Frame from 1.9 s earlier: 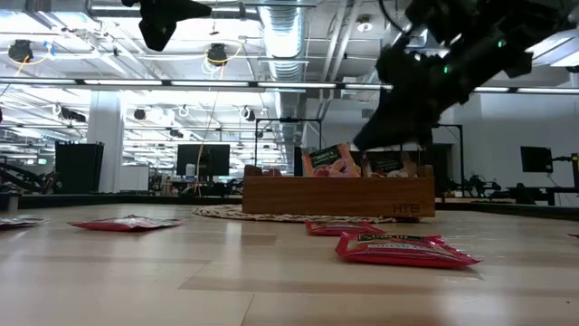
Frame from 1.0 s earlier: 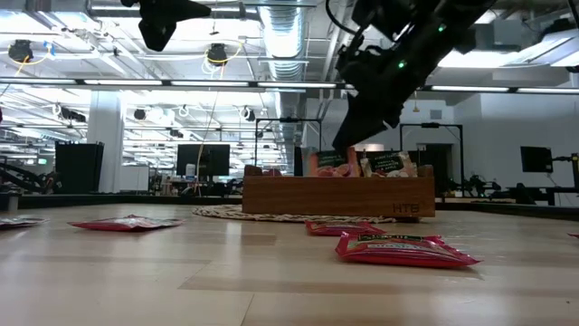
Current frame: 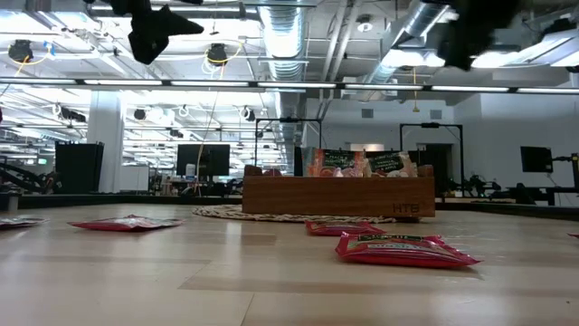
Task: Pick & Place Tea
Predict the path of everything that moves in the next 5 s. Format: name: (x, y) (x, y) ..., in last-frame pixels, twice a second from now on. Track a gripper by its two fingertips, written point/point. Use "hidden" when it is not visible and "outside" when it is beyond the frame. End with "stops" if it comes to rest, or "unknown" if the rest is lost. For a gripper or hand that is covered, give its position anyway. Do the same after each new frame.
red tea packet: (576, 235) (576, 235) (576, 235) (576, 238) (568, 237) (554, 231) (421, 84) (313, 33) (276, 8) (267, 7) (264, 13)
robot's left gripper: (204, 26)/(202, 0) (200, 34)/(199, 9) (199, 35)/(199, 9) (199, 35)/(199, 9) (199, 35)/(198, 9) (199, 35)/(199, 9) outside outside (243, 5)/outside (246, 2)/outside (258, 9)/outside
robot's right gripper: (444, 58)/(440, 65) outside/(573, 122) outside outside outside (558, 239)/(557, 238) (434, 92)/(434, 92) (316, 28)/(316, 28) (276, 1)/(276, 1) (274, 7)/(274, 7) (273, 15)/(273, 15)

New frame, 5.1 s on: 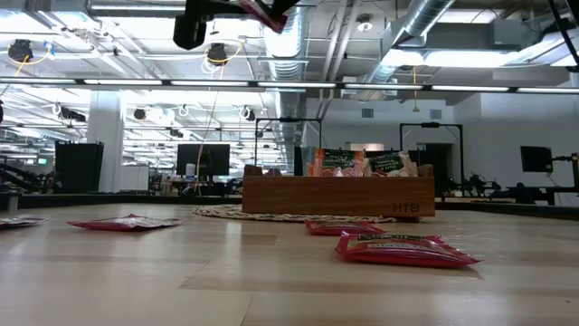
red tea packet: (263, 14) (262, 20) (261, 26) (264, 46) (274, 86) (285, 105) (284, 126) (283, 148) (282, 147) (280, 146) (283, 161)
robot's left gripper: (258, 10)/outside outside (262, 3)/(262, 3) (259, 16)/(259, 16) (279, 59)/(279, 59) (284, 80)/(284, 80) (282, 114)/(282, 114) (282, 122)/(282, 122) (283, 127)/(283, 127) (275, 120)/(275, 120) (278, 134)/(278, 134)
robot's right gripper: (273, 15)/(273, 15) (274, 14)/(274, 14) (274, 14)/(274, 14) (283, 20)/(280, 17) (380, 36)/(372, 40) (453, 32)/(448, 38) (470, 39)/(472, 45) (465, 41)/(468, 48) (464, 42)/(467, 48) (459, 39)/(463, 46) (456, 36)/(459, 44)

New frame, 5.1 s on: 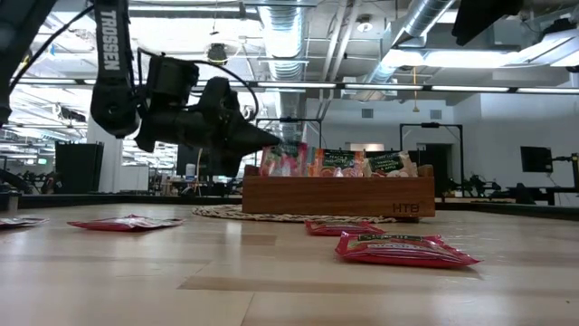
red tea packet: (283, 164) (287, 169) (287, 172) (286, 177) stops
red tea packet: (127, 224) (127, 224) (127, 224) (127, 224) (127, 224) (127, 224) (127, 224) (127, 223) (129, 222) (140, 219) (155, 211)
robot's left gripper: (277, 139)/(277, 139) (283, 143)/(283, 143) (282, 149)/(282, 149) (283, 149)/(283, 142) (275, 41)/(266, 26) (285, 96)/(283, 79) (165, 164)/(161, 157) (163, 194)/(155, 190) (150, 236)/(141, 236) (146, 235)/(146, 235) (164, 195)/(164, 195)
robot's right gripper: (456, 36)/(459, 44) (451, 33)/(454, 41) (450, 32)/(454, 41) (450, 32)/(454, 41) (451, 33)/(454, 41) (460, 47)/(459, 54) (467, 41)/(461, 52) (453, 56)/(448, 64) stops

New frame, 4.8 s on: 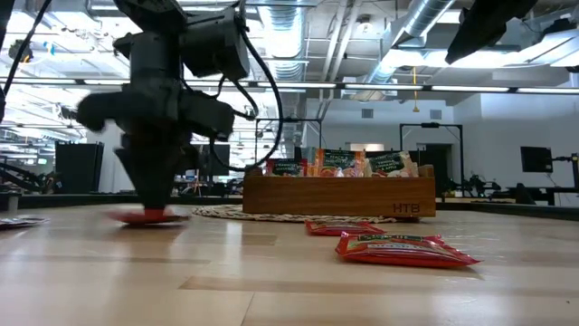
red tea packet: (147, 217) (187, 174) (249, 122) (280, 127) (283, 146) (283, 171) (284, 173) (286, 171) (286, 171) (287, 176) (287, 177)
robot's left gripper: (153, 220)/(153, 220) (170, 180)/(170, 180) (252, 86)/(252, 86) (280, 116)/(280, 116) (282, 122)/(282, 122) (275, 156)/(275, 156) (282, 156)/(282, 156) (282, 155)/(282, 155) (283, 154)/(283, 154) (284, 150)/(282, 156) (271, 82)/(270, 94)

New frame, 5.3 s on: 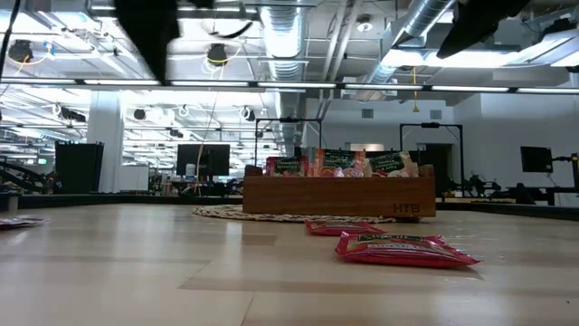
red tea packet: (11, 223) (11, 223) (11, 223) (9, 224) (10, 224) (16, 218) (113, 131) (248, 64) (279, 108) (285, 129) (289, 146)
robot's left gripper: (169, 88)/(165, 86) (107, 143)/(98, 144) (52, 181)/(34, 182) (20, 215)/outside (23, 226)/outside (17, 227)/(13, 228) (78, 166)/(78, 166) (253, 59)/(253, 59) (286, 115)/(286, 115) (296, 124)/(296, 124) (295, 129)/(295, 129)

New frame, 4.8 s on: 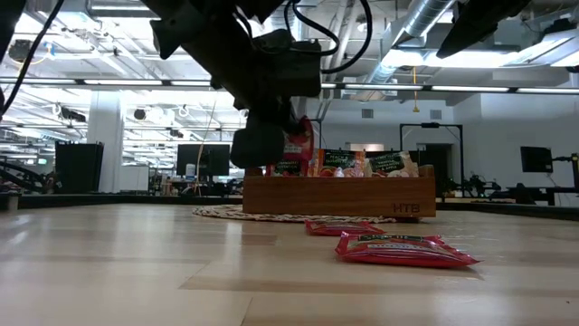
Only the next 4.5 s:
red tea packet: (289, 141) (290, 152) (288, 158) (284, 157) (284, 162) (285, 174) (286, 178) stops
robot's left gripper: (296, 127)/(296, 127) (288, 136)/(288, 136) (298, 144)/(298, 144) (292, 139)/(292, 139) (289, 139)/(289, 144) (287, 133)/(286, 144) (282, 84)/(283, 95) (293, 31)/(295, 28) (187, 101)/(188, 97) (101, 147)/(102, 146)
robot's right gripper: (443, 50)/(438, 57) (443, 49)/(438, 57) (443, 50)/(438, 57) (443, 49)/(438, 57) (443, 49)/(438, 57) (443, 49)/(438, 57) (443, 49)/(438, 57) (443, 49)/(438, 56) (424, 1)/(414, 19) (381, 89)/(369, 104)

